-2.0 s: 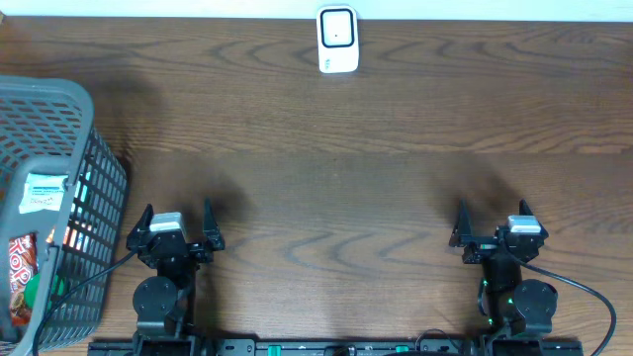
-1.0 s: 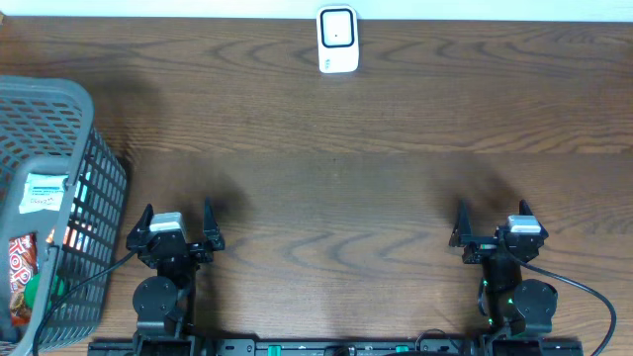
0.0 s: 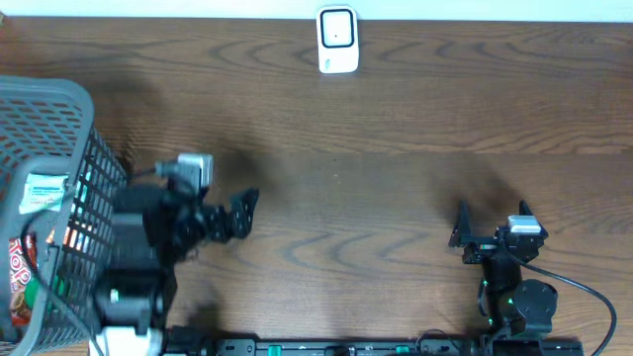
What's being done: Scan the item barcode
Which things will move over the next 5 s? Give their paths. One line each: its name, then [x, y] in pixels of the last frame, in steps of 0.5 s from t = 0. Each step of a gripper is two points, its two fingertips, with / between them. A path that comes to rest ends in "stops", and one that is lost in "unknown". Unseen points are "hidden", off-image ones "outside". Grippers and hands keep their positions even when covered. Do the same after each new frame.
robot's left gripper: [210, 175]/[257, 186] [217, 159]/[259, 161] [144, 94]/[201, 89] [74, 109]/[129, 86] outside/[32, 75] outside outside [11, 287]/[15, 235] [40, 308]/[46, 259] [47, 310]/[53, 262] [65, 298]/[67, 262]

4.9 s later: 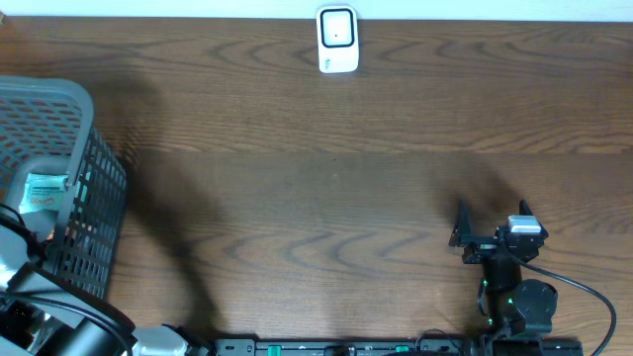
green-lidded jar: hidden hidden hidden [237, 105] hidden hidden [339, 194] stops
robot's left gripper: [62, 308]/[65, 260] [50, 269]/[52, 234] outside [221, 109]/[245, 79] [318, 174]/[338, 148] [339, 209]/[359, 171] [321, 208]/[348, 171] [276, 159]/[320, 118] [133, 131]/[195, 86] [64, 98]/[145, 72] [71, 101]/[150, 94]

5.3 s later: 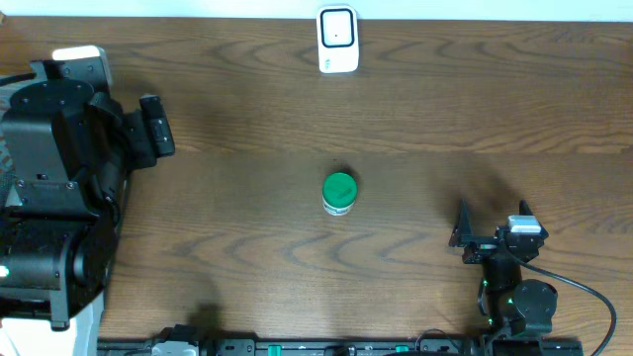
small orange box: hidden hidden hidden [70, 231] [70, 231] [70, 231] [70, 231] [70, 231] [70, 231] [70, 231] [62, 220]
robot's left gripper: [69, 104]/[148, 96] [71, 105]/[150, 97] [71, 106]/[150, 99] outside/[83, 111] outside/[21, 155] outside/[22, 165] outside/[13, 182] outside/[22, 186] [32, 241]/[58, 197] [60, 247]/[83, 205] [69, 237]/[81, 213]

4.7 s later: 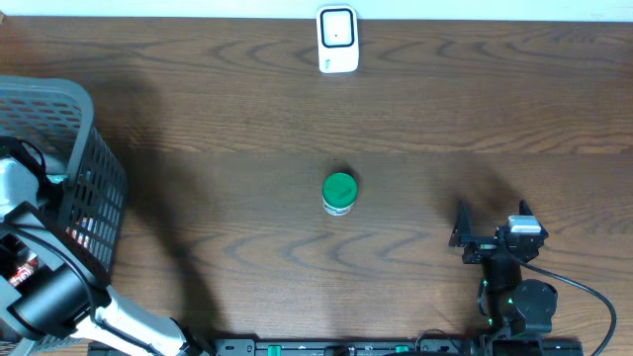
small orange box: [70, 231] [56, 212] [63, 170] [144, 131] [246, 156] [272, 187] stops
robot's left gripper: [62, 245]/[83, 205] [73, 243]/[86, 220] [11, 176]/[19, 144] [150, 106]/[170, 85] [243, 163]/[256, 138] [276, 207]/[285, 172] [205, 94]/[239, 45] outside [7, 221]/[22, 170] [34, 226]/[51, 180] [60, 206]/[64, 190]

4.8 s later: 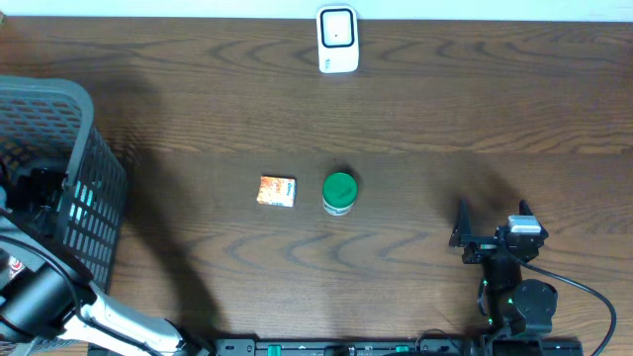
light teal wipes packet: [60, 196] [60, 201] [95, 191] [138, 177] [181, 163] [192, 175] [195, 190] stops
robot's left gripper: [51, 226]/[65, 182] [65, 205]/[66, 203] outside [175, 145]/[177, 144] [186, 180]/[188, 180] [202, 187]/[203, 187] [211, 184]/[237, 192] [190, 169]/[228, 167] [4, 183]/[55, 135] outside outside

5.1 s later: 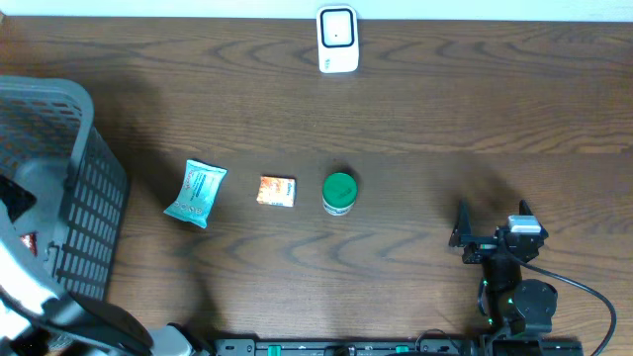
red candy bar: [23, 279] [23, 279] [23, 279] hidden hidden [93, 146] [235, 130] [287, 169] [308, 181] stops
robot's left gripper: outside/[8, 205] outside/[36, 225] [15, 262]/[53, 239] [17, 282]/[18, 280] [33, 202]/[34, 201] [72, 99]/[75, 99] [272, 152]/[272, 153] [289, 164]/[290, 173] [288, 156]/[290, 175] [134, 26]/[199, 42] outside/[15, 47]
robot's right gripper: [465, 200]/[519, 201] [465, 200]/[519, 201] [465, 200]/[519, 201] [465, 200]/[519, 201] [465, 200]/[519, 201] [465, 200]/[519, 201] [465, 200]/[519, 201] [465, 200]/[519, 201] [465, 200]/[519, 201] [486, 194]/[545, 203] [435, 195]/[480, 187]

